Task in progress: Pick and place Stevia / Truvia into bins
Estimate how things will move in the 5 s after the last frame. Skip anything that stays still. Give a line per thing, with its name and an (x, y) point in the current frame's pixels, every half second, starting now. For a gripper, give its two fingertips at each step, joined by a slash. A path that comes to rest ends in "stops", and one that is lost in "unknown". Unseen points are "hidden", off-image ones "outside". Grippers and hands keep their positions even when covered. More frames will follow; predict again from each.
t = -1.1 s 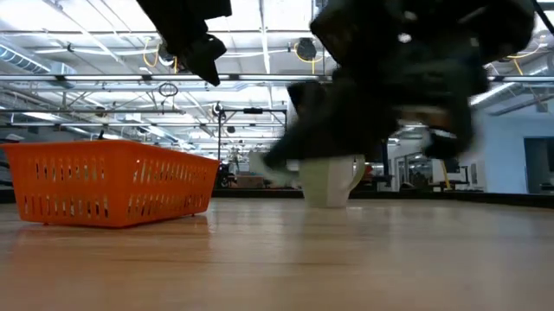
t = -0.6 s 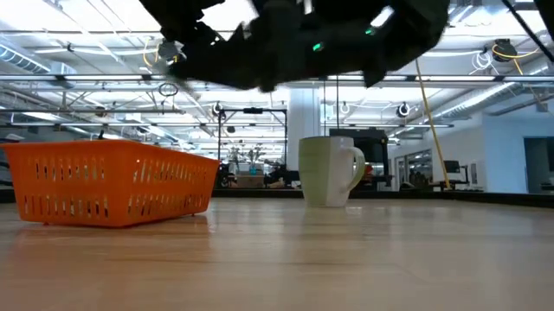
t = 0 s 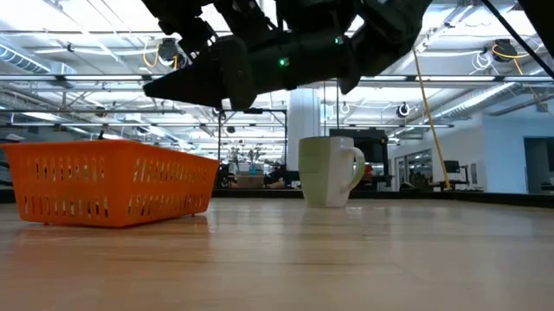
robot's left gripper: (199, 42)/(206, 51) (183, 21)/(189, 30) (125, 30)/(128, 27) (122, 60)/(125, 56) (129, 41)/(121, 31) (137, 41)/(132, 34) (133, 62)/(126, 54) (135, 83)/(129, 76) stops
robot's right gripper: (147, 94)/(153, 93) (264, 74)/(265, 72) (381, 32)/(376, 41) (424, 54)/(417, 63) (433, 49)/(424, 58) (440, 56)/(430, 64) (440, 69)/(431, 78) (438, 86)/(429, 93) stops

